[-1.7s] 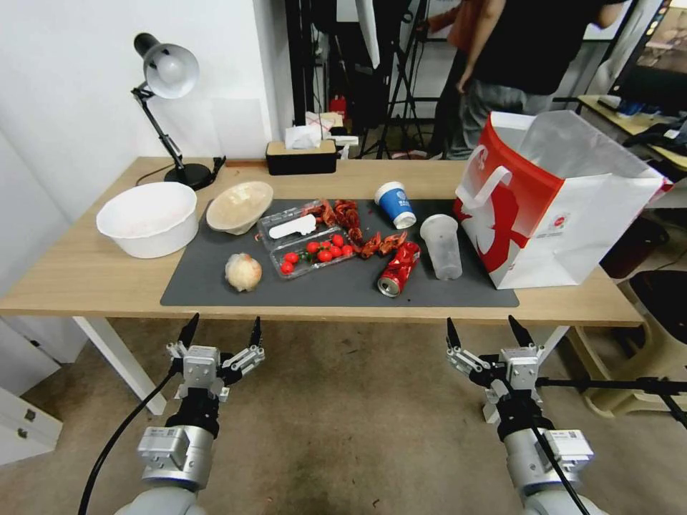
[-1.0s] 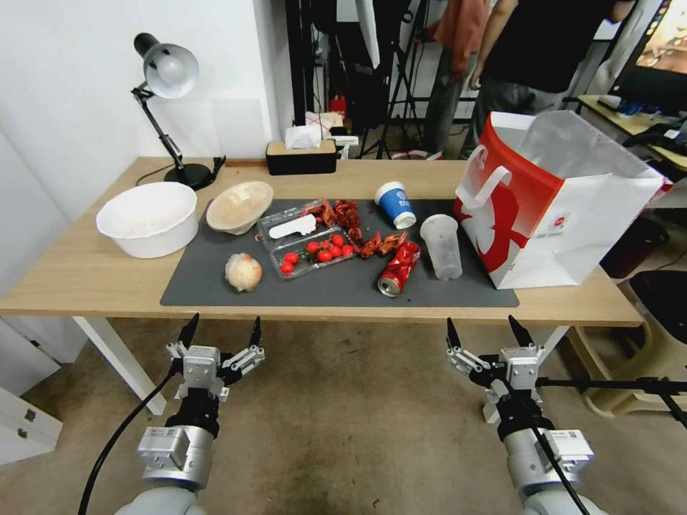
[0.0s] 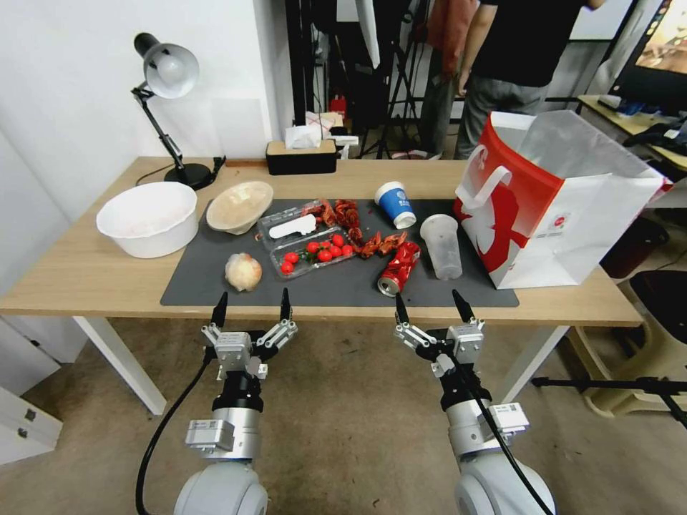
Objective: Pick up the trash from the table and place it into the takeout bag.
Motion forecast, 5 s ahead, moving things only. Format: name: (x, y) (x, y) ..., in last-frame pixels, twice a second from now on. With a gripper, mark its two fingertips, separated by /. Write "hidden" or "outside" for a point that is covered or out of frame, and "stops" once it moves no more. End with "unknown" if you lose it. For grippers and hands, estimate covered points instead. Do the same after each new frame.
clear plastic cup: (442, 246) (442, 246) (442, 246) (442, 246) (442, 246) (442, 246) (442, 246) (444, 242) (441, 227) (481, 158) (581, 96)
robot's left gripper: (228, 294)/(285, 290) (231, 299)/(288, 297) (225, 301)/(283, 301) (232, 303)/(288, 304) (231, 304)/(286, 306) (230, 308)/(285, 309) (233, 311)/(287, 312) (230, 311)/(284, 312) (229, 307)/(284, 308) (223, 307)/(278, 306) (218, 307)/(275, 306)
robot's right gripper: (454, 290)/(400, 293) (460, 293)/(406, 296) (463, 295)/(409, 299) (474, 262)/(424, 260) (478, 247)/(432, 242) (482, 247)/(437, 245) (468, 259)/(426, 260) (454, 265)/(431, 265) (455, 243)/(429, 246) (476, 191)/(444, 196) (608, 118)/(573, 113)

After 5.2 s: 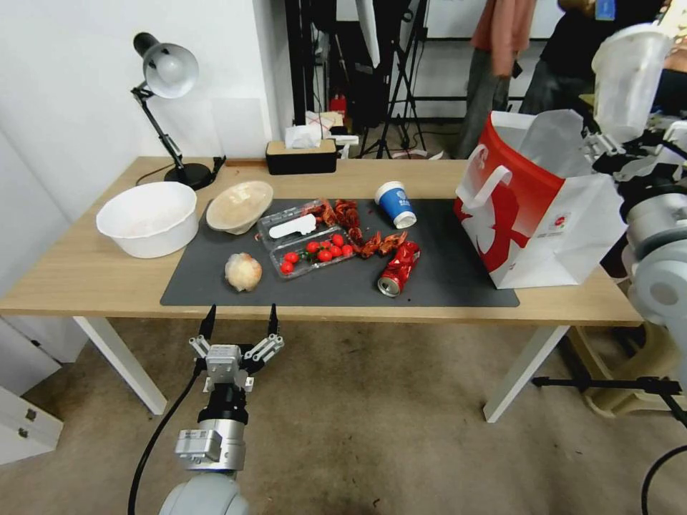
robot's left gripper: (217, 307)/(274, 306) (212, 307)/(269, 305) (211, 310)/(269, 307) (208, 312)/(266, 309) (215, 315)/(271, 312) (217, 317)/(273, 315) (217, 319)/(272, 316) (214, 320)/(270, 316) stops
robot's right gripper: (624, 123)/(589, 118) (619, 148)/(559, 140) (615, 137)/(553, 130) (544, 243)/(485, 242) (516, 315)/(462, 311) (492, 329)/(441, 327) (467, 309)/(417, 309) (427, 269)/(379, 267) (415, 271)/(371, 267) (415, 279)/(372, 271) (409, 280)/(386, 276)

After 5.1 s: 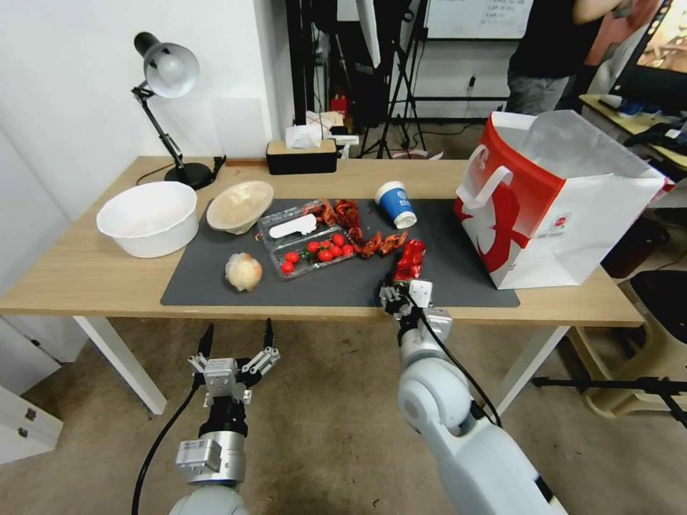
crushed red can: (408, 267) (468, 174) (550, 119) (591, 132) hidden hidden hidden hidden hidden hidden hidden
robot's right gripper: (413, 278)/(390, 274) (474, 187)/(444, 188) (552, 138)/(520, 134) (597, 148)/(558, 140) (607, 152)/(548, 139) (590, 148)/(531, 136) (531, 189)/(474, 186) (506, 290)/(454, 289) (494, 327)/(444, 324) (490, 322)/(440, 320) (483, 289)/(433, 288)

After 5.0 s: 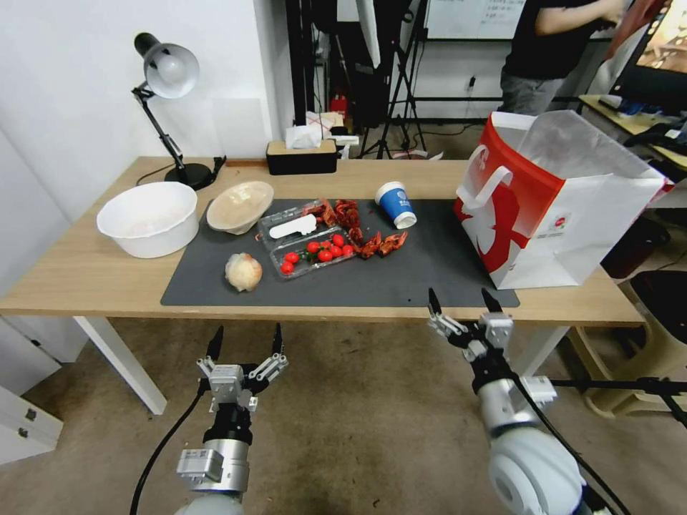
blue paper cup: (395, 204) (395, 204) (395, 204) (395, 204) (395, 204) (395, 204) (395, 203) (398, 199) (402, 193) (421, 172) (485, 130)
robot's right gripper: (483, 289)/(433, 288) (465, 260)/(416, 262) (437, 230)/(393, 234) (420, 208)/(380, 213) (419, 209)/(380, 214) (418, 210)/(382, 215) (420, 210)/(384, 214) (413, 212)/(393, 214) (408, 206)/(405, 207) (426, 196)/(425, 197) (505, 130)/(503, 130)

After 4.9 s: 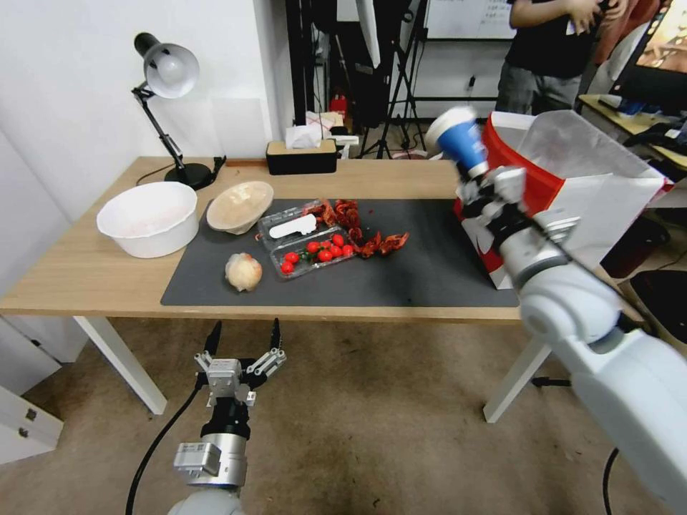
blue paper cup: (459, 141) (586, 89) hidden hidden hidden hidden hidden hidden hidden hidden hidden
robot's left gripper: (223, 322)/(277, 320) (224, 322)/(278, 320) (223, 320)/(278, 318) (224, 321)/(279, 318) (222, 319)/(276, 316) (222, 319)/(275, 315) (224, 321)/(277, 317) (224, 321)/(276, 318) (212, 289)/(263, 290) (216, 261)/(263, 267) (217, 271)/(262, 275)
robot's right gripper: (477, 150)/(476, 151) (586, 124)/(584, 123) (595, 136)/(565, 133) (586, 143)/(526, 137) (541, 175)/(484, 172) (515, 258)/(461, 258) (508, 309)/(457, 308) (501, 323)/(452, 320) (497, 329)/(448, 326) stops

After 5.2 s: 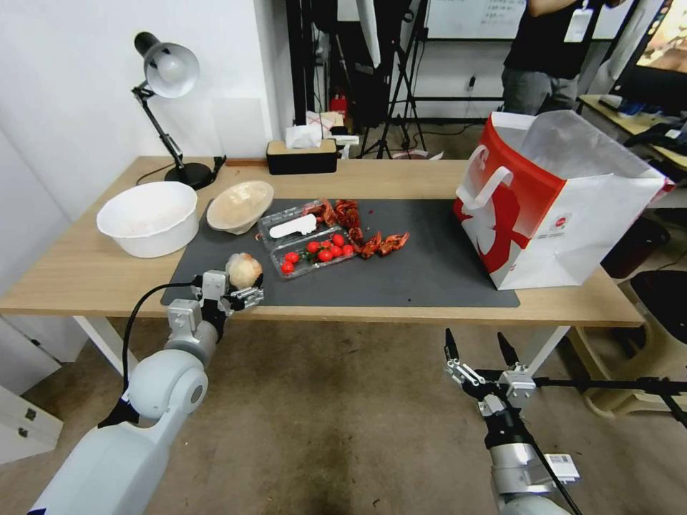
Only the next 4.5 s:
plastic-wrapped bun: (244, 273) (241, 270) (256, 248) (278, 218) (300, 188) (367, 164) (447, 130) (537, 121) (562, 126) hidden
robot's left gripper: (218, 271)/(262, 275) (225, 270)/(257, 271) (234, 260)/(242, 260) (254, 227)/(256, 227) (295, 193)/(297, 194) (376, 166)/(378, 167) (452, 130)/(454, 131) (538, 123)/(540, 125) (561, 129)/(564, 133) (552, 120)/(571, 148)
robot's right gripper: (499, 332)/(450, 328) (496, 333)/(447, 329) (493, 332)/(445, 329) (493, 331)/(444, 329) (487, 328)/(438, 326) stops

